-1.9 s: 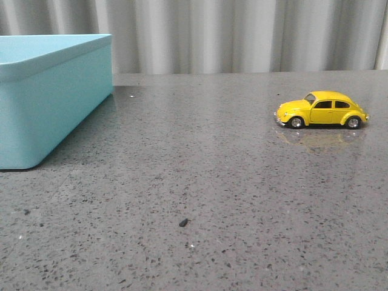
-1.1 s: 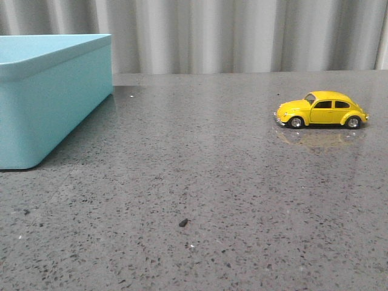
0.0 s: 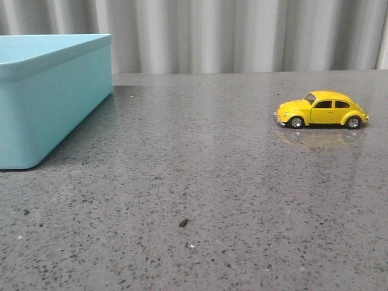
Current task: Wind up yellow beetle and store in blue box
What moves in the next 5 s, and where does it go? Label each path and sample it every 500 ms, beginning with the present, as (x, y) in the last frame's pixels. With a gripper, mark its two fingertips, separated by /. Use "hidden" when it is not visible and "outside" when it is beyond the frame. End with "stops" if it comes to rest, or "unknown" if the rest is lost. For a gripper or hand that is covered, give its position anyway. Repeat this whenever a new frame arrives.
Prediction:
yellow toy beetle car: (322, 111) (322, 111) (322, 111) (322, 111) (322, 111) (322, 111) (322, 111) (322, 111) (325, 111) (341, 111) (366, 110)
robot's right gripper: outside outside outside outside outside outside (312, 27)/(312, 27) (301, 77)/(301, 77) (300, 91)/(300, 91) (313, 93)/(313, 93) (346, 93)/(346, 93)

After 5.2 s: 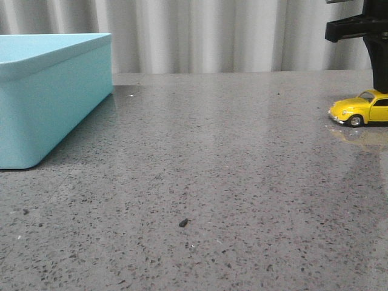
yellow toy beetle car: (378, 110) (353, 110) (230, 112) (122, 113) stops
robot's left gripper: outside outside outside outside outside outside outside outside (125, 31)/(131, 45) (134, 85)/(138, 102) (141, 97)/(146, 114)
robot's right gripper: (354, 93)/(354, 93) (336, 38)/(336, 38) (322, 16)/(322, 16) (315, 14)/(315, 14) outside outside outside outside outside outside outside

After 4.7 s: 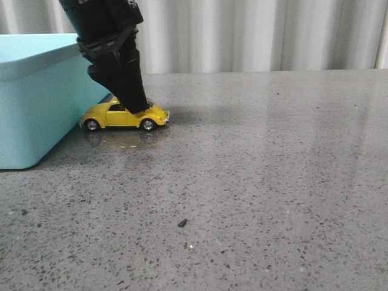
yellow toy beetle car: (125, 113) (125, 113) (125, 104) (125, 95) hidden hidden hidden hidden hidden hidden hidden
robot's left gripper: (139, 86)/(143, 103) (142, 106)/(146, 123) (142, 110)/(144, 122) (149, 74)/(152, 83) outside outside (17, 52)/(29, 55) (26, 88)/(38, 90) (24, 86)/(38, 91) (34, 67)/(37, 67) outside

